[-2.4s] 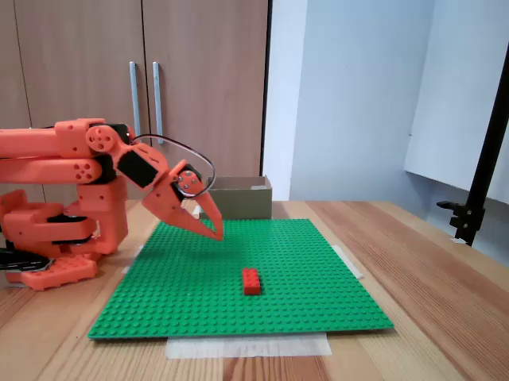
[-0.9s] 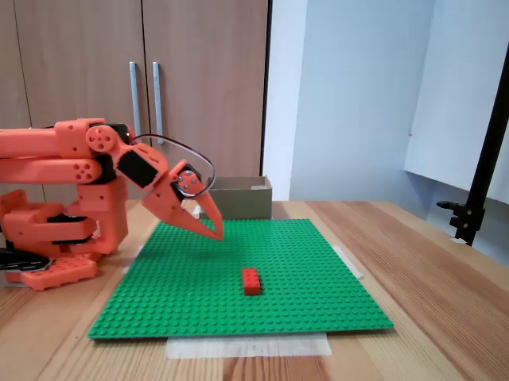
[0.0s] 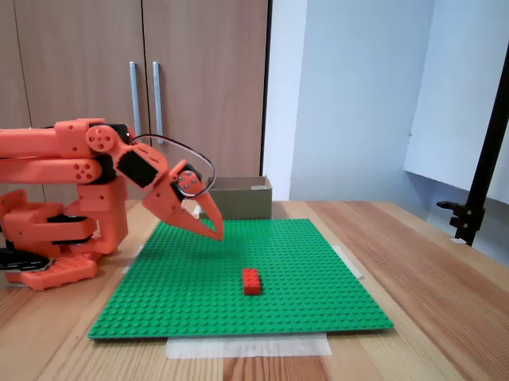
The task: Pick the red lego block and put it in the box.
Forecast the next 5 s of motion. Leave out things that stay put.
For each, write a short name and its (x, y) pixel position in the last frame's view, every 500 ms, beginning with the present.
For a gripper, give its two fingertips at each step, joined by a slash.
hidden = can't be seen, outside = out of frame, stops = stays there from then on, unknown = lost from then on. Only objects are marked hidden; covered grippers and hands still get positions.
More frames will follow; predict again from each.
gripper: (210, 262)/(210, 262) (210, 262)/(210, 262) (210, 262)/(210, 262) (210, 263)/(210, 262) (218, 238)/(218, 238) (237, 211)/(237, 211) (246, 214)/(246, 214) (251, 233)/(251, 233) (246, 257)/(266, 255) (228, 278)/(261, 277) (235, 279)/(269, 277)

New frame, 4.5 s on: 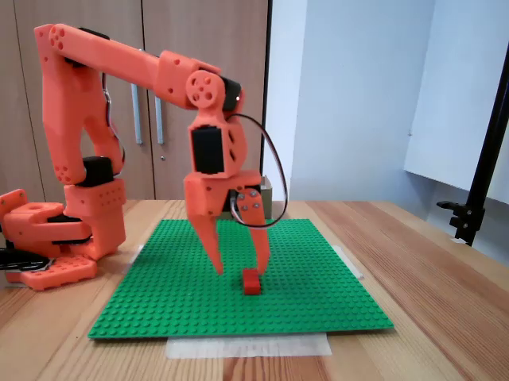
red lego block: (251, 282) (251, 282) (251, 282) (251, 282) (251, 282) (251, 282) (253, 276) (257, 234) (251, 188) (238, 155) (237, 150)
gripper: (228, 278)/(261, 277) (235, 279)/(269, 277) (238, 283)/(272, 280) (241, 288)/(274, 285) (242, 290)/(270, 287) (246, 289)/(262, 287) (250, 288)/(261, 286) (258, 243)/(268, 240) (247, 201)/(256, 197) (237, 160)/(243, 156) (237, 153)/(242, 150)

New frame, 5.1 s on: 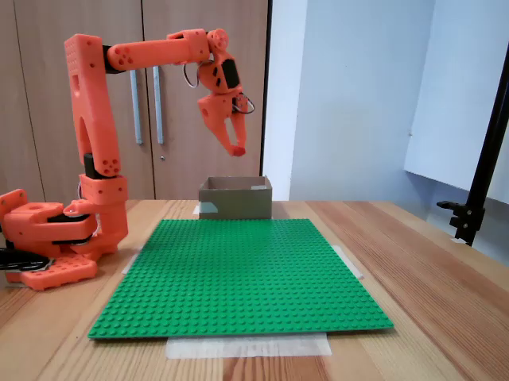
red lego block: (238, 150) (233, 168) (233, 172) (233, 173) hidden hidden hidden hidden hidden hidden hidden
gripper: (236, 156)/(241, 153) (230, 173)/(235, 170) (230, 178)/(235, 175) (228, 179)/(235, 176) (225, 172)/(238, 166) (232, 156)/(235, 154) (261, 163)/(261, 163) (243, 185)/(243, 185) (227, 224)/(227, 224) (216, 248)/(216, 248) (211, 255)/(211, 255)

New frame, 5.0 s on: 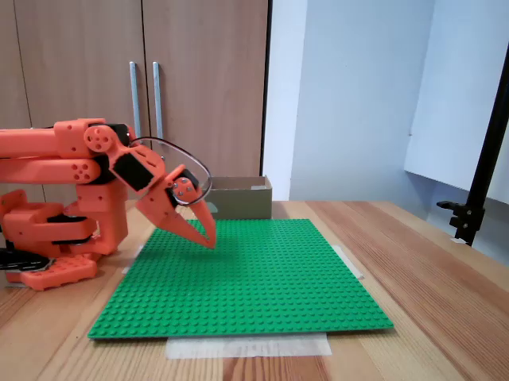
gripper: (211, 255)/(211, 255) (203, 266)/(203, 266) stops

